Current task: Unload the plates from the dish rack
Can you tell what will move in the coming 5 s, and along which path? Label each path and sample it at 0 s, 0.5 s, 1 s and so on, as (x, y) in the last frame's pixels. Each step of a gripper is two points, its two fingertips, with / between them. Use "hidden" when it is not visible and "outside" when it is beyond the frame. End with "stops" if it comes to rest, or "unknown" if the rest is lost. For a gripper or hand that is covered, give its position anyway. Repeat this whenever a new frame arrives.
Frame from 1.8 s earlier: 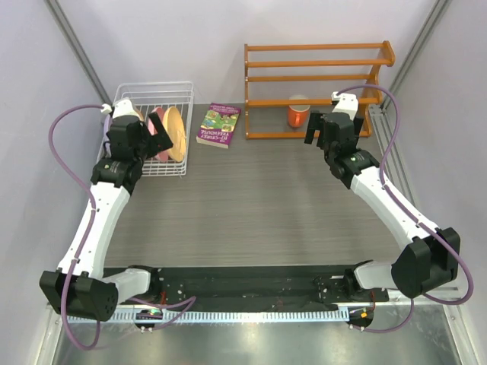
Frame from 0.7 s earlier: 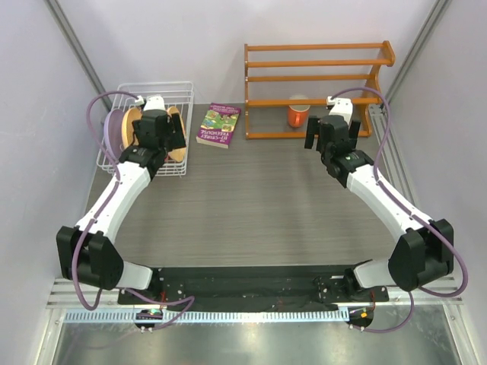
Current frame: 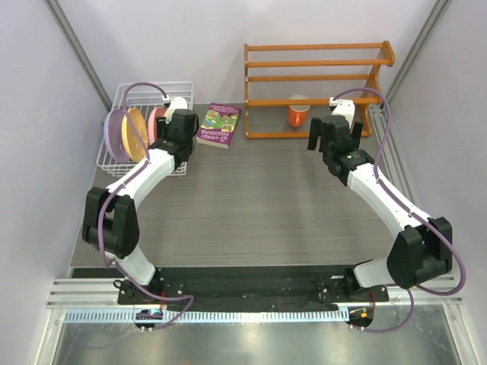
yellow plate: hidden hidden (172, 130) (172, 121) (205, 129) (249, 150) (263, 156) (268, 159) (281, 174) (285, 184) (285, 186)
robot's left gripper: (162, 138)/(175, 136) (166, 138)/(167, 138) (168, 133)/(168, 133) (161, 124)/(161, 124) (181, 121)/(181, 121) (223, 151)/(223, 151) (236, 154)/(236, 154) (219, 156)/(241, 155) (183, 152)/(212, 150) (146, 154)/(174, 147) (138, 148)/(164, 141)
robot's right gripper: (318, 138)/(346, 141) (319, 140)/(347, 143) (320, 142)/(348, 145) (318, 142)/(346, 145) (297, 139)/(324, 141) (281, 149)/(302, 152) (283, 160)/(291, 162) (294, 164)/(294, 164) (312, 176)/(312, 177) (305, 187)/(313, 190) (314, 178)/(331, 183)

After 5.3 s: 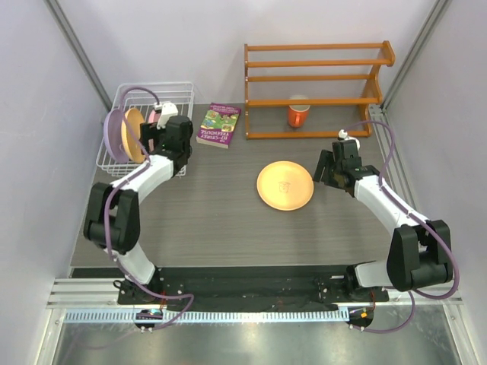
pink plate: (158, 134) (158, 134) (155, 125) (176, 114) (230, 125) (257, 155) (264, 158) (284, 161) (287, 178) (286, 182) (285, 184)
robot's left gripper: (140, 142)/(162, 137) (147, 140)/(150, 139) (146, 132)/(146, 132) (151, 119)/(151, 119) (207, 127)/(207, 127) (233, 158)/(233, 158) (234, 163)/(236, 162) (197, 156)/(221, 154) (156, 153)/(184, 148) (151, 152)/(180, 146) (128, 151)/(155, 141)
robot's right gripper: (316, 177)/(333, 182) (315, 178)/(333, 183) (314, 180)/(333, 185) (319, 172)/(343, 178) (303, 157)/(325, 163) (283, 154)/(302, 159) (287, 162)/(288, 162) (314, 168)/(314, 168) (311, 184)/(312, 184) (309, 186)/(311, 187) (309, 178)/(328, 185)

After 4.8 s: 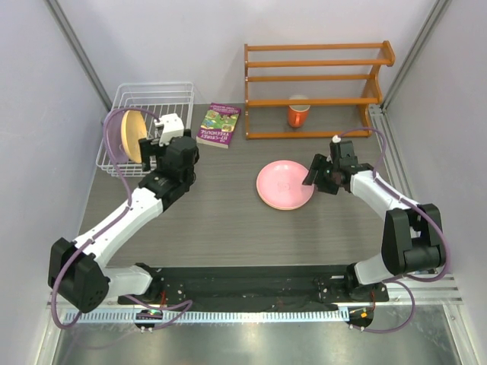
yellow plate: (134, 135) (134, 135) hidden hidden hidden (129, 132) (123, 125) (126, 121) (167, 112) (226, 143) (250, 156)
purple plate: (116, 135) (116, 135) (116, 135) (116, 135) (116, 136) (116, 138) (117, 145) (119, 147) stops
white wire dish rack: (147, 129) (147, 129) (147, 129) (147, 129) (147, 131) (149, 136) (150, 141) stops
robot's left gripper: (144, 151)/(173, 145) (114, 149)/(139, 140) (110, 144)/(132, 136) (121, 141)/(125, 139) (120, 142)/(120, 142) (119, 137)/(119, 137) (114, 133)/(115, 133) (120, 131)/(120, 131) (141, 119)/(141, 119) (211, 155)/(211, 155) (225, 161)/(226, 161)
robot's right gripper: (304, 183)/(318, 189) (317, 168)/(338, 175) (316, 173)/(337, 179) (316, 174)/(337, 180) (316, 174)/(336, 180) (315, 175)/(335, 181) (316, 175)/(336, 181) (316, 176)/(337, 182) (305, 168)/(324, 173) (275, 158)/(291, 161) (277, 162)/(278, 162)

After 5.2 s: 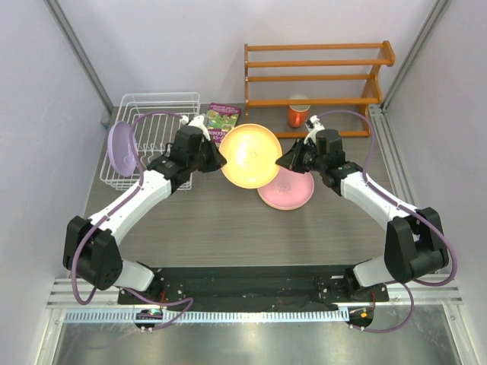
yellow plate: (250, 156) (260, 161) (285, 169) (288, 178) (286, 182) stops
purple plate: (122, 148) (122, 148) (122, 148) (122, 148) (122, 148) (122, 148) hidden hidden hidden (111, 131) (134, 115)
white wire dish rack: (151, 141) (151, 141) (151, 141) (151, 141) (151, 141) (151, 141) (151, 141) (150, 140) (143, 134) stops
robot's left gripper: (226, 161)/(226, 161) (219, 160)/(235, 157) (177, 147)/(202, 143) (135, 152)/(163, 145) (116, 157)/(143, 146) (108, 154)/(132, 144) (101, 151)/(123, 141) (109, 154)/(116, 152) (109, 153)/(110, 152) (101, 148)/(103, 147) (109, 132)/(111, 131)
robot's right gripper: (278, 162)/(278, 162) (288, 167)/(288, 167) (317, 177)/(318, 177) (314, 186)/(314, 186) (307, 182)/(322, 186) (312, 174)/(330, 179) (311, 178)/(329, 183) (310, 177)/(328, 182) (310, 178)/(328, 183) (310, 180)/(328, 184) (311, 175)/(330, 180)

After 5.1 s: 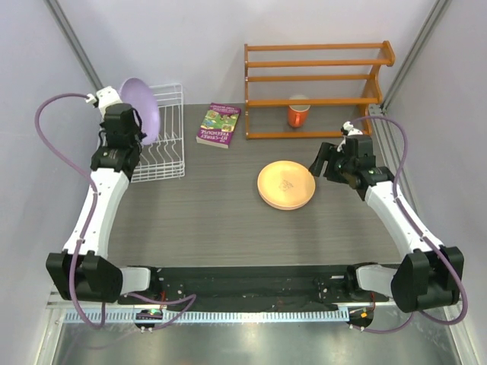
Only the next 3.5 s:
purple plate: (139, 111) (230, 149) (245, 159) (261, 164) (279, 168) (289, 177) (287, 181) (287, 182)
robot's left gripper: (129, 130)/(131, 129) (211, 160)/(213, 159) (236, 171)/(238, 171) (230, 177)/(240, 175) (205, 174)/(223, 171) (177, 177)/(197, 173) (168, 177)/(196, 171) (158, 174)/(186, 167)
robot's right gripper: (310, 169)/(329, 174) (289, 157)/(305, 161) (272, 163)/(288, 167) (281, 168)/(281, 168) (314, 175)/(315, 175) (312, 184)/(313, 185) (304, 182)/(320, 188) (324, 167)/(349, 174)

